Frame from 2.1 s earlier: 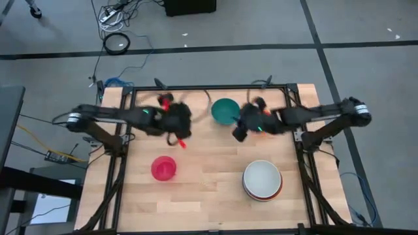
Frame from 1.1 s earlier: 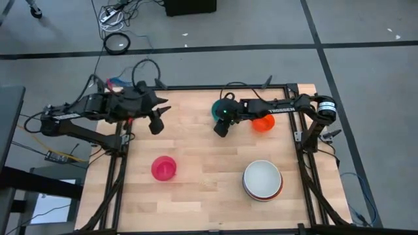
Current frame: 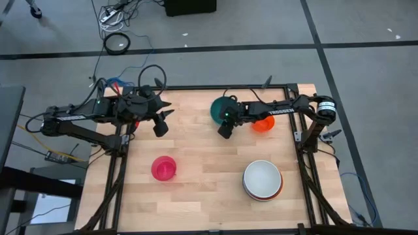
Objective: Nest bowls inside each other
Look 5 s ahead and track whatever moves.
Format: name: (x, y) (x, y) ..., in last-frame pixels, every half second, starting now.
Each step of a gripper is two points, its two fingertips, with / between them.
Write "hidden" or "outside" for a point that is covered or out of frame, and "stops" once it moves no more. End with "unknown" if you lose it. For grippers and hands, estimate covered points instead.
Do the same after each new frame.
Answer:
teal bowl: (224, 111) (227, 108) (230, 114) (233, 120) (247, 148) (259, 173) (259, 180) stops
robot's left gripper: (171, 104)/(174, 110) (171, 104)/(174, 110) (171, 104)/(174, 110) (171, 104)/(174, 110) (172, 104)/(174, 109) (172, 104)/(175, 110) (172, 104)/(175, 110) (172, 104)/(175, 110) (171, 111)/(174, 116) (165, 167)/(166, 173) (165, 176)/(165, 182)
robot's right gripper: (223, 125)/(226, 120) (222, 122)/(226, 117) (226, 117)/(227, 116) (228, 131)/(228, 131) (258, 171)/(258, 171) (260, 199)/(260, 194) (262, 191)/(262, 185) (246, 195)/(246, 188) (256, 194)/(257, 187) (258, 175)/(258, 168) (256, 177)/(256, 169)

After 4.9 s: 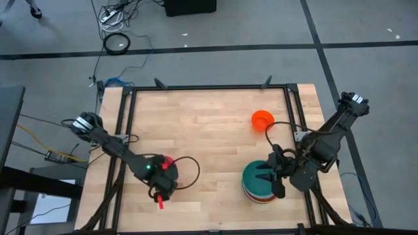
pink bowl: (164, 168) (164, 168) (165, 168) (172, 163) (233, 151) (250, 164) (257, 172) (261, 178) stops
robot's left gripper: (165, 178)/(166, 184) (166, 178)/(167, 184) (166, 177)/(167, 182) (174, 176)/(174, 176) (231, 166)/(231, 166) (252, 176)/(252, 176) (254, 182)/(253, 183) (253, 184)/(251, 187) (228, 161)/(227, 165) (209, 153)/(208, 157) (207, 153)/(207, 157)
robot's right gripper: (256, 176)/(256, 169) (256, 177)/(256, 170) (255, 176)/(256, 168) (257, 159)/(259, 153) (270, 140)/(274, 136) (272, 127)/(276, 124) (272, 126)/(276, 123) (272, 125)/(276, 122) (254, 121)/(257, 118) (251, 126)/(254, 123) (251, 129)/(254, 126)

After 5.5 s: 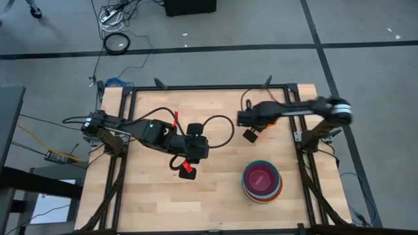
teal bowl: (261, 178) (261, 178) (260, 178) (261, 178) (261, 178) (261, 178) (249, 174) (239, 170) (231, 166) (220, 153) (210, 140)
pink bowl: (260, 178) (259, 178) (259, 178) (260, 178) (260, 178) (260, 178) (248, 174) (239, 170) (231, 166) (220, 153) (210, 140)
orange bowl: (265, 117) (264, 150) (263, 177) (260, 178) (260, 178) (260, 178) (248, 173) (239, 169) (231, 166) (220, 153) (210, 140)
stack of white and red bowls: (262, 182) (262, 182) (262, 182) (262, 182) (262, 182) (262, 182) (251, 177) (241, 173) (233, 170) (223, 156) (212, 143)
robot's left gripper: (207, 153)/(206, 156) (201, 142)/(201, 146) (201, 143)/(201, 146) (200, 143)/(201, 146) (200, 143)/(200, 146) (200, 142)/(200, 145) (200, 142)/(201, 145) (200, 141)/(200, 145) (191, 135)/(192, 138) (187, 133)/(188, 137) (184, 137)/(186, 141)
robot's right gripper: (258, 126)/(258, 126) (257, 174)/(257, 174) (265, 191)/(265, 189) (267, 198)/(268, 193) (296, 193)/(297, 188) (292, 194)/(294, 190) (276, 187)/(279, 183) (258, 178)/(261, 174) (247, 192)/(247, 188) (233, 179)/(234, 175) (223, 172)/(223, 167)

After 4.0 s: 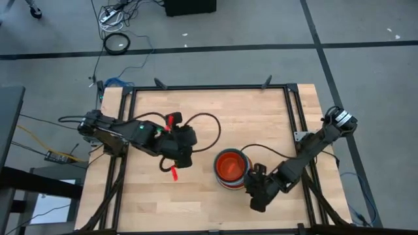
teal bowl: (231, 166) (220, 153) (210, 140) stops
pink bowl: (231, 166) (220, 153) (210, 140) stops
orange bowl: (231, 166) (220, 153) (210, 140) stops
stack of white and red bowls: (233, 170) (223, 156) (212, 143) stops
robot's left gripper: (191, 135)/(192, 138) (187, 133)/(188, 137) (184, 137)/(186, 141) (165, 133)/(167, 137) (155, 113)/(155, 118) (145, 110)/(146, 113) (151, 102)/(152, 105) (155, 105)/(157, 107) (151, 118)/(152, 121) (160, 130)/(160, 133) (161, 129)/(162, 132)
robot's right gripper: (247, 192)/(247, 188) (233, 179)/(234, 175) (223, 172)/(223, 167) (214, 176)/(210, 170) (252, 123)/(249, 118) (284, 126)/(281, 120) (262, 124)/(260, 119) (253, 124)/(251, 120) (265, 131)/(263, 126) (266, 133)/(265, 128) (261, 139)/(260, 135)

